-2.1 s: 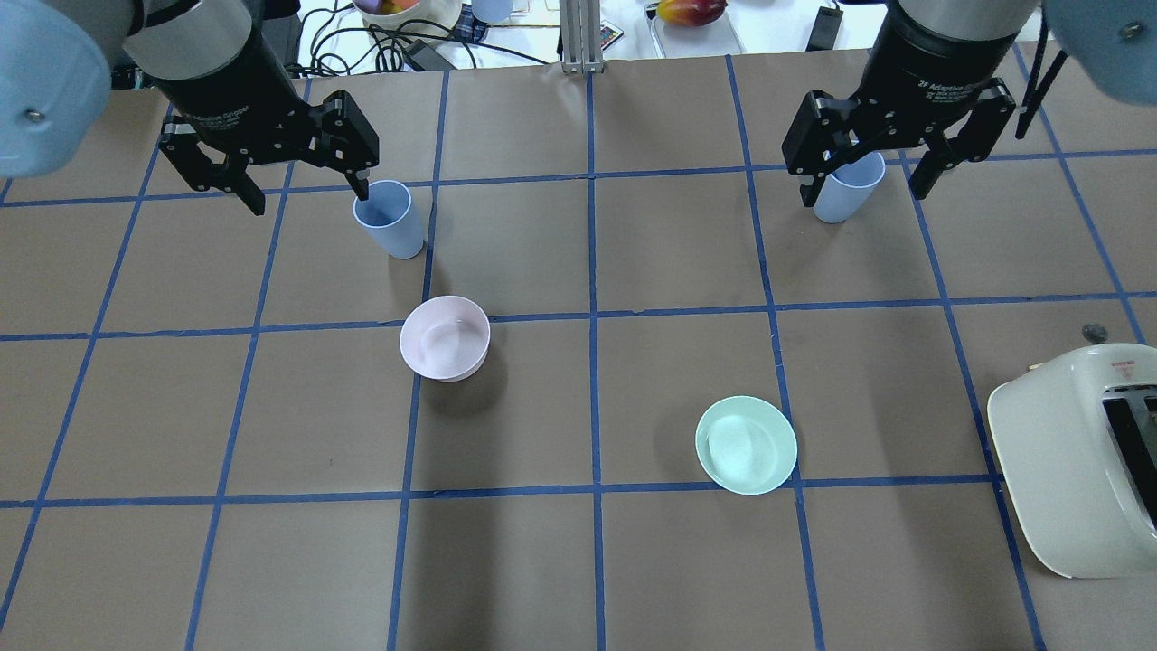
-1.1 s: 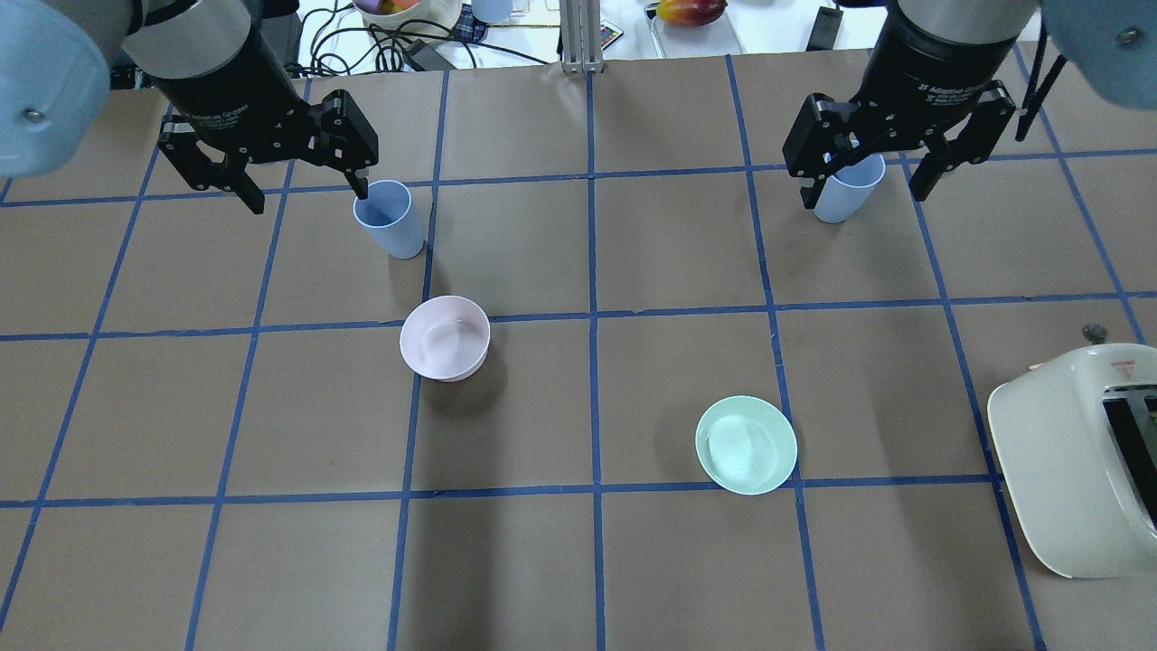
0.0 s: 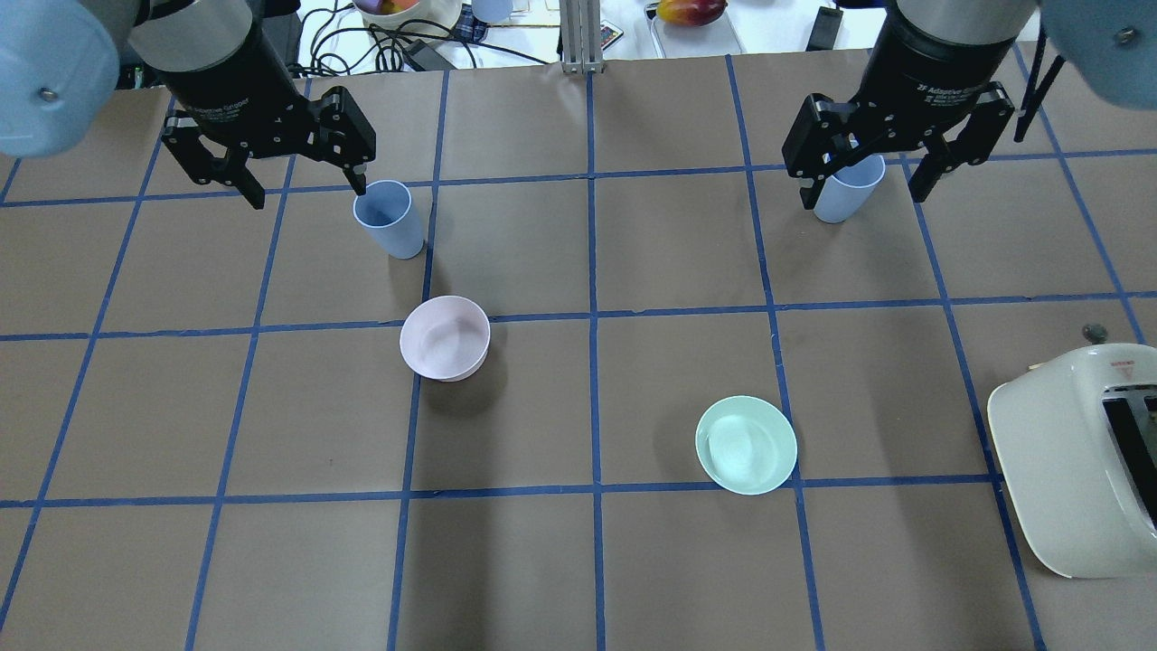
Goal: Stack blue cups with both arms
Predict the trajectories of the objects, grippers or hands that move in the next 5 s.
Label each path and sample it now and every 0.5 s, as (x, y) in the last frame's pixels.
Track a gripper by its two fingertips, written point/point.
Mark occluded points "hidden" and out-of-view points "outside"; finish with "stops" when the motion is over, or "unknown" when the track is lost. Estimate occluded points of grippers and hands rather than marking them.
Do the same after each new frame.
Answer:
blue cup: (390, 219) (390, 219) (390, 219) (390, 219) (390, 219) (391, 217) (441, 226) (537, 271) (581, 288) (588, 287) (595, 286)
robot's left gripper: (267, 202)/(359, 188) (298, 181)/(380, 171) (341, 162)/(412, 156) (377, 185)/(439, 181) (394, 208)/(440, 208) (411, 207)/(414, 207) (475, 188)/(479, 187) (590, 256)/(594, 256) (610, 270)/(613, 270) (604, 276)/(620, 271) (541, 233)/(606, 217)
robot's right gripper: (809, 201)/(909, 195) (808, 201)/(907, 195) (829, 193)/(928, 189) (856, 174)/(951, 175) (869, 155)/(954, 151) (862, 152)/(935, 143) (865, 153)/(934, 145) (872, 155)/(936, 147) (852, 169)/(911, 164) (870, 183)/(886, 182) (890, 179)/(893, 179)

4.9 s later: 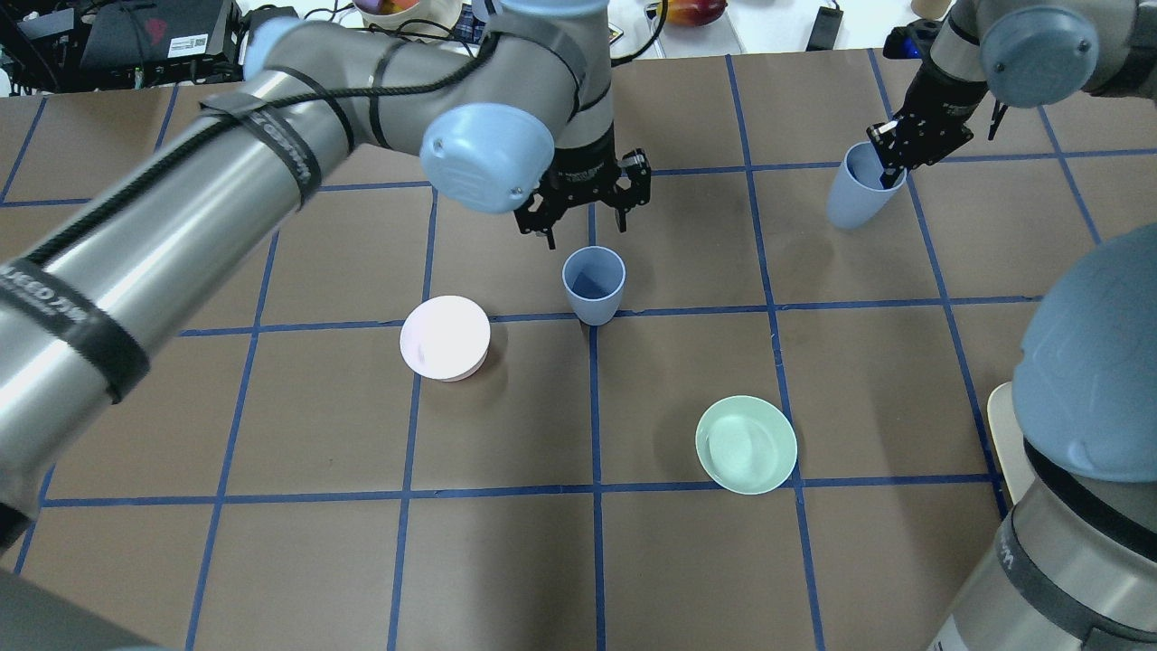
blue cup: (864, 186) (796, 172) (732, 173) (674, 202) (617, 230) (581, 251) (587, 254) (589, 255) (592, 261) stops
robot's left gripper: (554, 241)/(613, 226) (409, 212)/(500, 196) (334, 225)/(428, 212) (291, 212)/(385, 201) stops
robot's right gripper: (888, 182)/(892, 182) (874, 161)/(877, 161) (731, 175)/(735, 175) (635, 213)/(639, 213) (610, 241)/(614, 241) (612, 251)/(616, 252) (622, 252)/(626, 253) (621, 253)/(625, 253) (610, 254)/(640, 255) (622, 193)/(698, 201) (693, 170)/(779, 170)

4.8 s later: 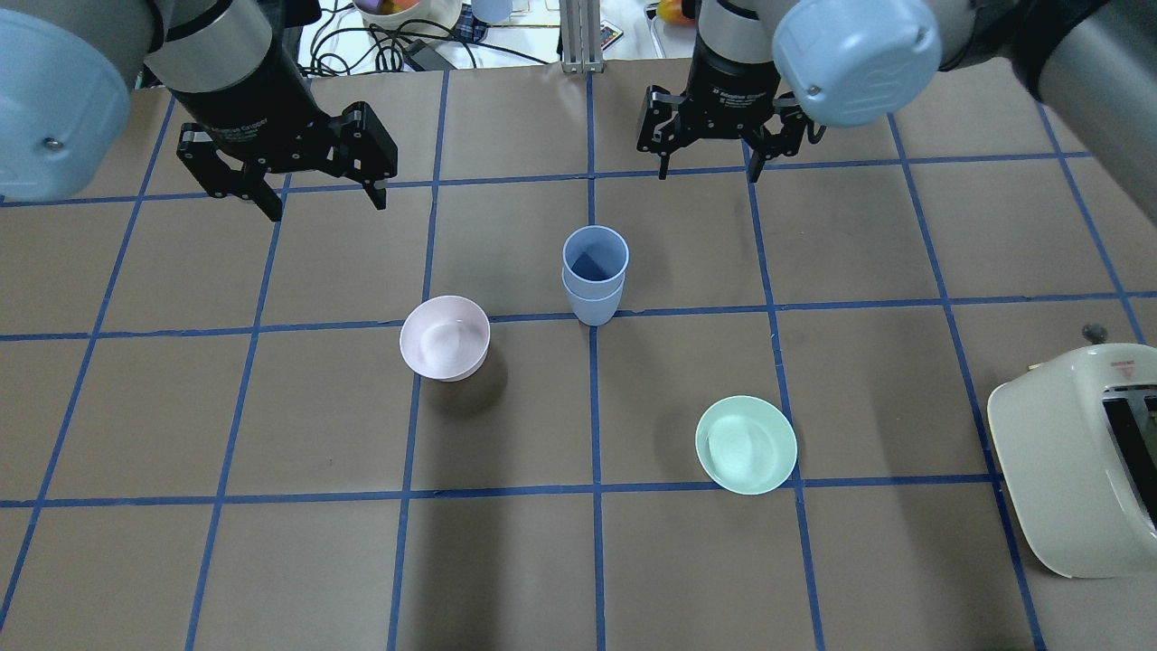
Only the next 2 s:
robot's right gripper: (666, 172)/(749, 176) (735, 160)/(825, 163) (781, 180)/(875, 183) (808, 192)/(905, 196) (809, 201)/(907, 206)

